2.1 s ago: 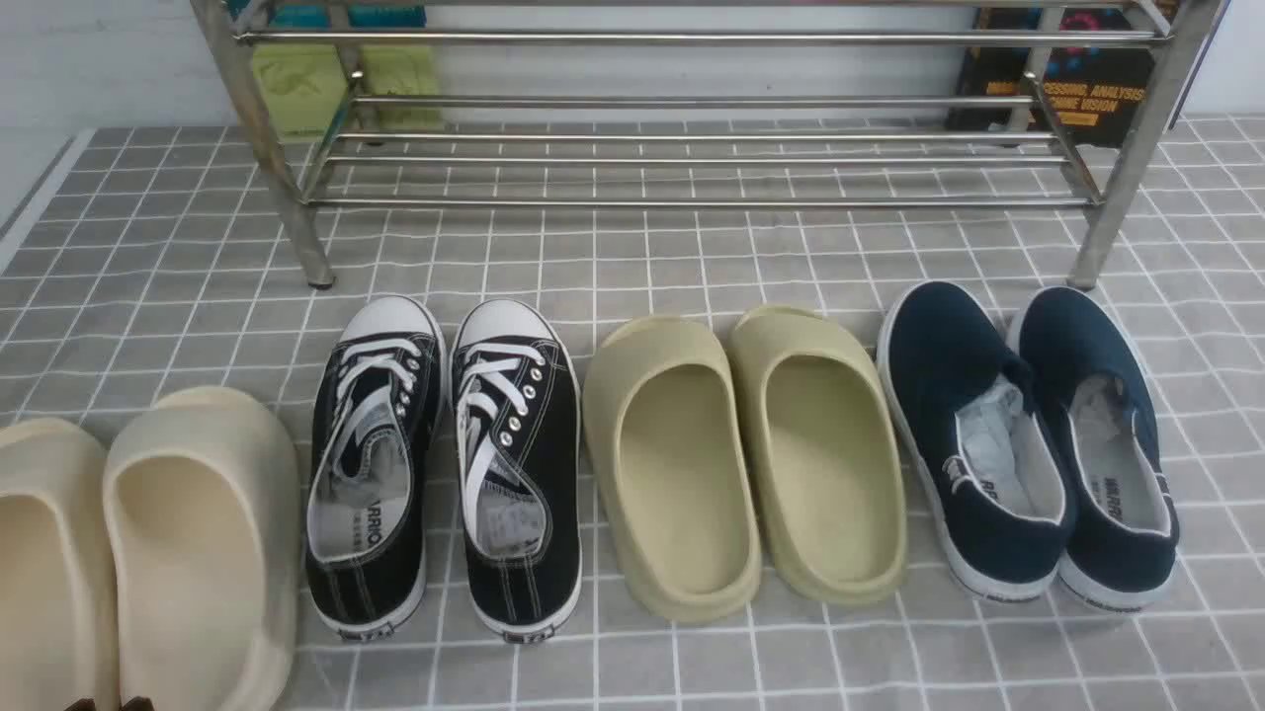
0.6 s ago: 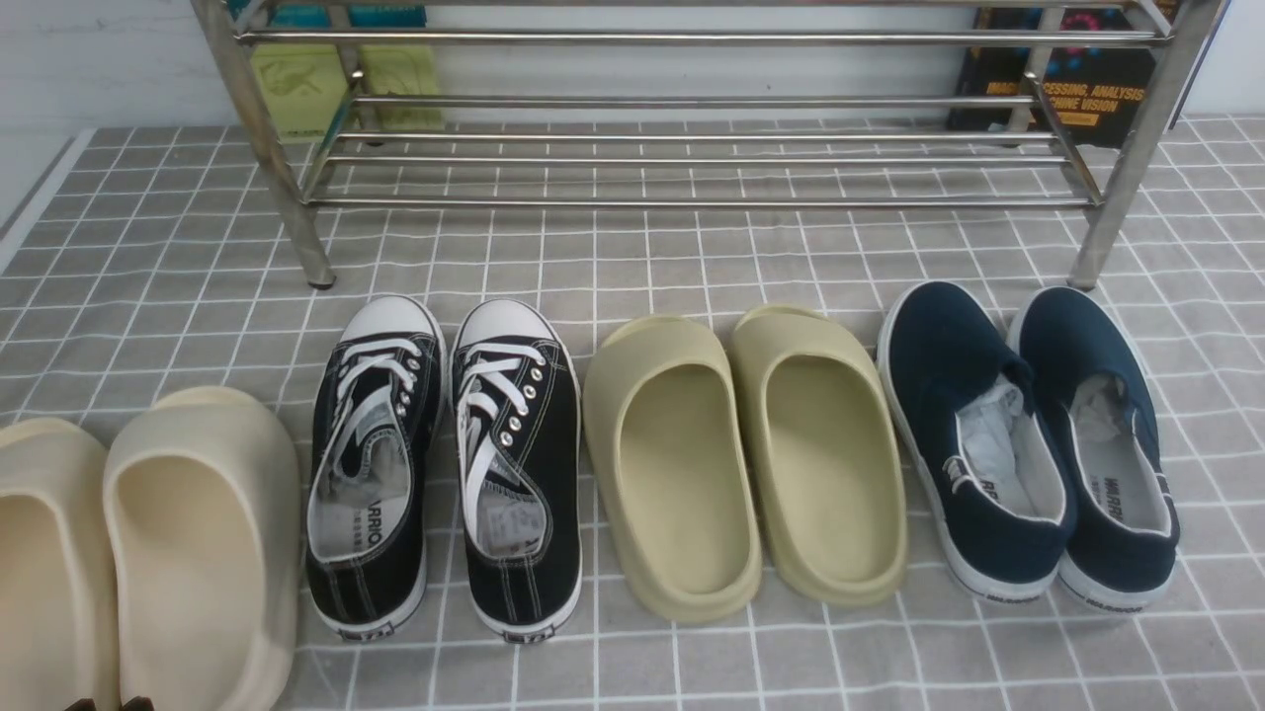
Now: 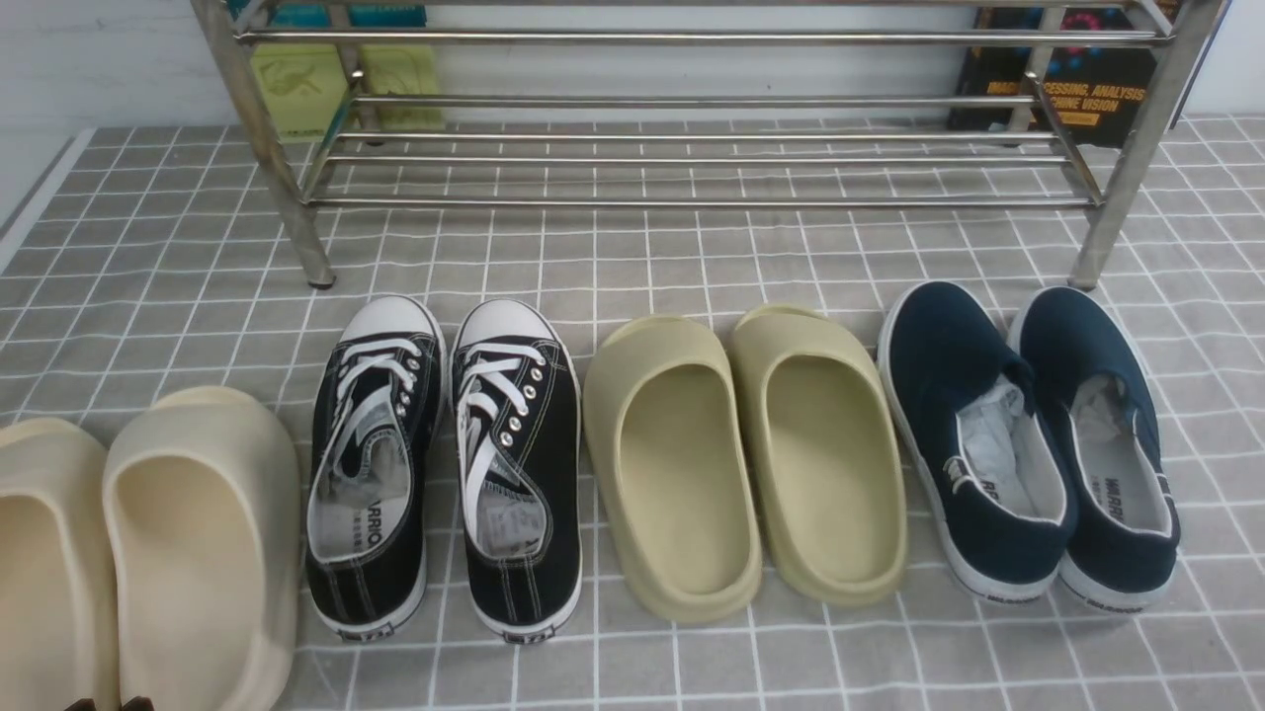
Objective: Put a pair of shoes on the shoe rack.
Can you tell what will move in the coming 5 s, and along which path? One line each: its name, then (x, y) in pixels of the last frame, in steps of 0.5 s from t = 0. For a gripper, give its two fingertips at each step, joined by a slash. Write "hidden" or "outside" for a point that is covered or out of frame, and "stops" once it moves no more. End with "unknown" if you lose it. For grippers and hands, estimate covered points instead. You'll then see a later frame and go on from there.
navy slip-on shoe: (974, 438) (974, 438) (974, 438) (974, 438) (974, 438) (946, 348) (918, 257) (889, 166) (883, 158) stops
robot's right gripper: outside outside outside (997, 457)/(1017, 450) (935, 513)/(972, 504) (956, 426)/(963, 424) (874, 294)/(880, 293) (857, 211)/(865, 210) (846, 171)/(920, 151) (1064, 303)/(1167, 280) (1040, 508)/(1089, 498)

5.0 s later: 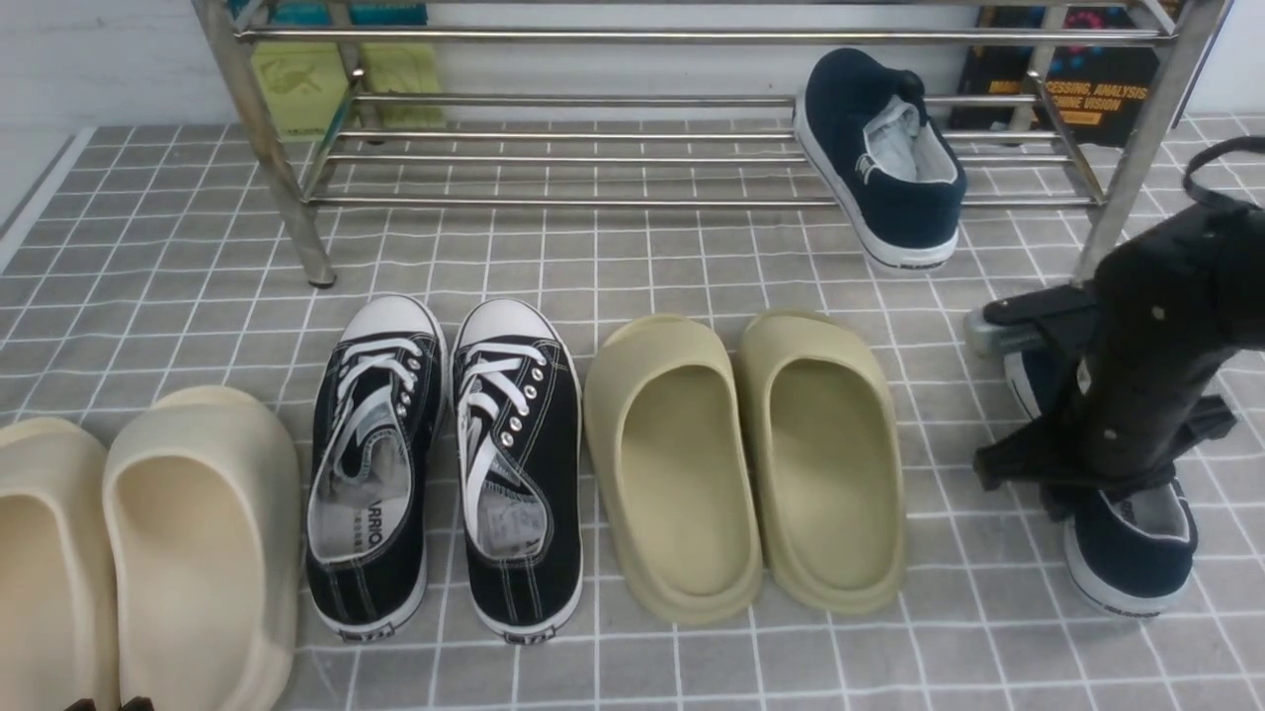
navy slip-on shoe: (1105, 450) (1103, 267) (1030, 184) (996, 138) (1005, 134) (1008, 141) (1005, 147) stops
robot's right gripper: (1040, 508)/(1089, 498) (1070, 321)/(1075, 320) (1006, 238)/(1011, 237) (966, 175)/(973, 174) (960, 181)/(1032, 162) (996, 179)/(1001, 178) (958, 176)/(1007, 163) (1076, 58)/(1115, 50) outside outside outside

